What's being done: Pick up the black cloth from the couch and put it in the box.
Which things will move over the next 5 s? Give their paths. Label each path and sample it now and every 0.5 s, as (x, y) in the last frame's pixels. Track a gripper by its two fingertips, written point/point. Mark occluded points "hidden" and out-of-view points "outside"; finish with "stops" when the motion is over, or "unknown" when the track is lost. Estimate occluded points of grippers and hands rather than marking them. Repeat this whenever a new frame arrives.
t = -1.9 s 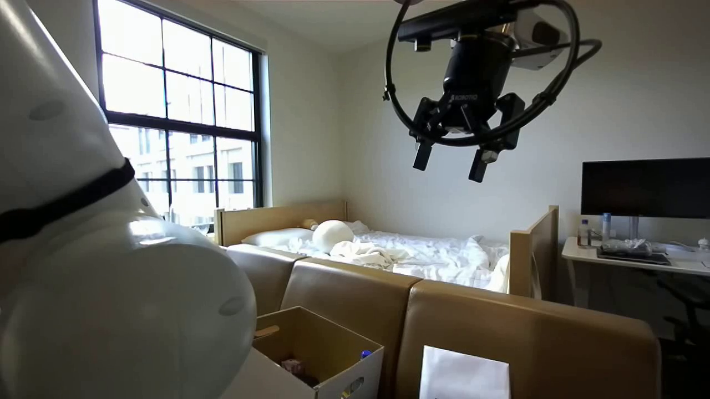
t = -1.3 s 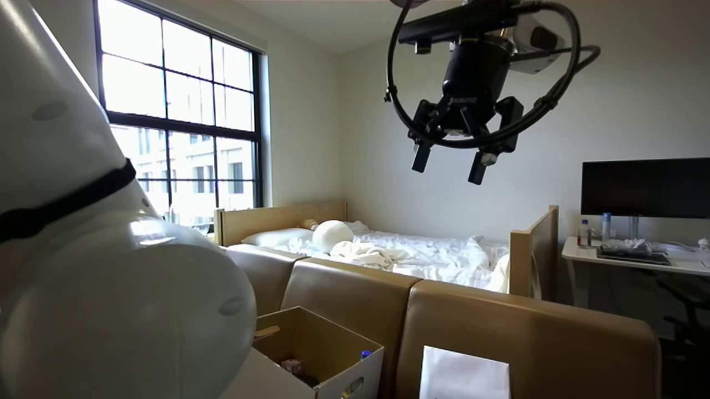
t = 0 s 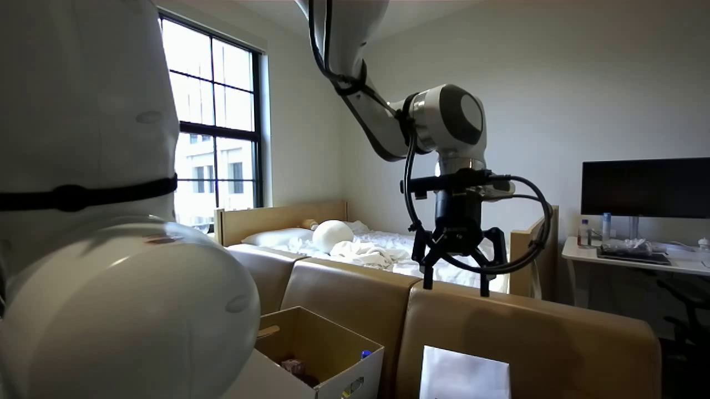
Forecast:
black cloth: hidden hidden hidden hidden hidden hidden hidden hidden hidden (469, 395) (455, 371)
gripper: (484, 297)/(432, 291) (493, 364)/(444, 349) (499, 357)/(450, 346) (525, 346)/(481, 348) outside outside outside outside outside (467, 359)/(463, 359) (457, 267)/(454, 269)

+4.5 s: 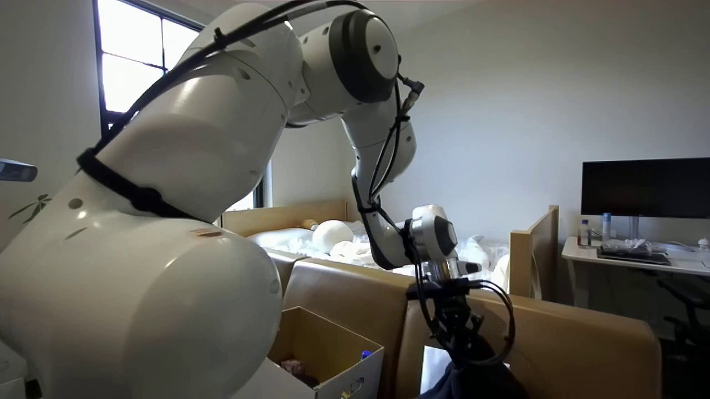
black cloth: (470, 397) (456, 373) (439, 327) (409, 274) (408, 244) (401, 228) (397, 207) (376, 193) (341, 210) (333, 260) (329, 289)
gripper: (468, 365)/(464, 365) (458, 273)/(455, 275) (431, 188)/(429, 190) (410, 120)/(408, 122) (405, 94)/(403, 96) (399, 67)/(398, 69) (392, 22)/(391, 25) (367, 42)/(366, 44) (343, 66)/(342, 68) (329, 124)/(328, 125) (320, 162)/(319, 163)

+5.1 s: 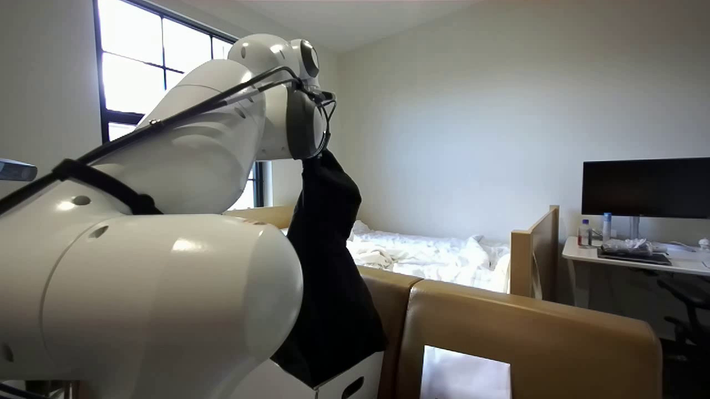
black cloth: (327, 296) (325, 302) (316, 327) (307, 346) (306, 352) stops
gripper: (318, 167)/(317, 167) (319, 173)/(317, 174) (305, 227)/(304, 227) (292, 278)/(292, 278) (275, 308)/(275, 308) (261, 321)/(266, 326) (287, 299)/(299, 304) (309, 240)/(322, 244) (325, 175)/(330, 177) (345, 143)/(345, 138) (335, 132)/(333, 121)

